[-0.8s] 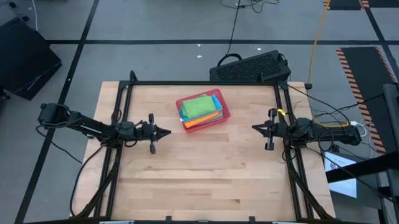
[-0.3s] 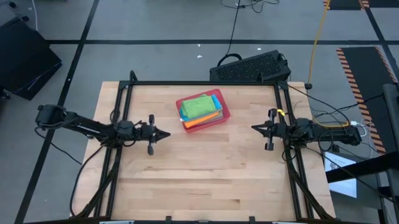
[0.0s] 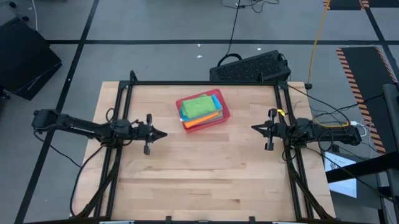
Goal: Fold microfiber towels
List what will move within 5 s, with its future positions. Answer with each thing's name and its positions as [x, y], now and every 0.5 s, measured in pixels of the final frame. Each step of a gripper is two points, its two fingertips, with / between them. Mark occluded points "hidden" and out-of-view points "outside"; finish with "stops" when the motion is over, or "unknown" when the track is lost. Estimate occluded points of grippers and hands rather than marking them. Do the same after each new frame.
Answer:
robot's left gripper: [168, 135]/[168, 136] [163, 136]/[163, 136] [157, 134]/[157, 135] stops

